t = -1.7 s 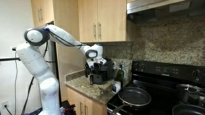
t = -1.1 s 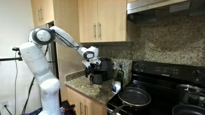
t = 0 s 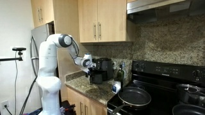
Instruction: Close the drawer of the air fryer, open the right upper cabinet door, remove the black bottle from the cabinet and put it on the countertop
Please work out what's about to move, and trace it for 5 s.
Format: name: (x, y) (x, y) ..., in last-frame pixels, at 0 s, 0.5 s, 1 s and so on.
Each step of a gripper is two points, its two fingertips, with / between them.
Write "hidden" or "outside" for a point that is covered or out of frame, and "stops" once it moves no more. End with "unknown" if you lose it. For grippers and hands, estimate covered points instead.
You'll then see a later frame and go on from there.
black air fryer drawer: (98, 77) (99, 77) (99, 77) (99, 76) (99, 76) (99, 76) (99, 76) (99, 76) (99, 76) (99, 76) (103, 75)
gripper: (93, 78)/(89, 76) (95, 78)/(91, 77) (94, 77)/(90, 76) (94, 74)/(91, 73) (99, 55)/(95, 55) (97, 60)/(93, 59) (93, 66)/(89, 63) (97, 73)/(94, 70) (98, 78)/(96, 75) (96, 79)/(94, 76) (101, 78)/(99, 75)

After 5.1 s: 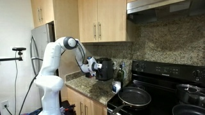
gripper: (102, 77)/(99, 73) (102, 76)/(99, 73) (104, 70)/(100, 69) (100, 61)/(96, 61) (97, 53)/(92, 54) (94, 39)/(90, 40) (95, 33)/(91, 34) (100, 27)/(96, 27) (101, 32)/(98, 32) (103, 32)/(99, 32) (103, 32)/(100, 32)

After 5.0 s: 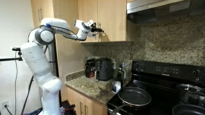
gripper: (103, 32)/(100, 32) (99, 26)/(95, 28) (96, 24)/(92, 26) (98, 29)/(94, 31) (99, 30)/(95, 31) (103, 30)/(99, 31) (102, 29)/(99, 30) (101, 29)/(100, 30) (100, 29)/(100, 29) (97, 28)/(97, 28) (94, 26)/(94, 27)

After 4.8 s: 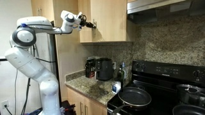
gripper: (96, 27)/(95, 28) (94, 25)/(93, 26) (93, 24)/(93, 25) (93, 22)/(92, 22) outside outside outside (70, 9)/(69, 12) (77, 13)/(74, 16) (88, 17)/(84, 17) (90, 21)/(88, 19)

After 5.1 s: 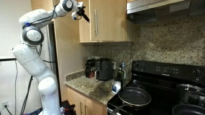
gripper: (91, 23)/(89, 20) (95, 26)/(94, 22) (96, 29)/(96, 24) (98, 31)/(100, 26) (101, 33)/(105, 29) (102, 34)/(106, 30) (103, 35)/(108, 33) (103, 36)/(109, 34) (103, 37)/(109, 35) (105, 36)/(110, 33) (106, 34)/(110, 29)

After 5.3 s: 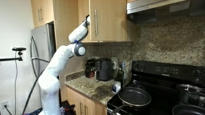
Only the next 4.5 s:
small black bottle: hidden hidden hidden hidden hidden hidden hidden (88, 30) (88, 34) (86, 41)
gripper: (106, 35)/(110, 31) (106, 37)/(109, 32) (105, 37)/(108, 33) (106, 37)/(108, 34) (109, 33)/(110, 30) (108, 19)/(110, 15) (96, 20)/(99, 17) (87, 28)/(91, 27) (88, 31)/(91, 30) (86, 39)/(89, 39)

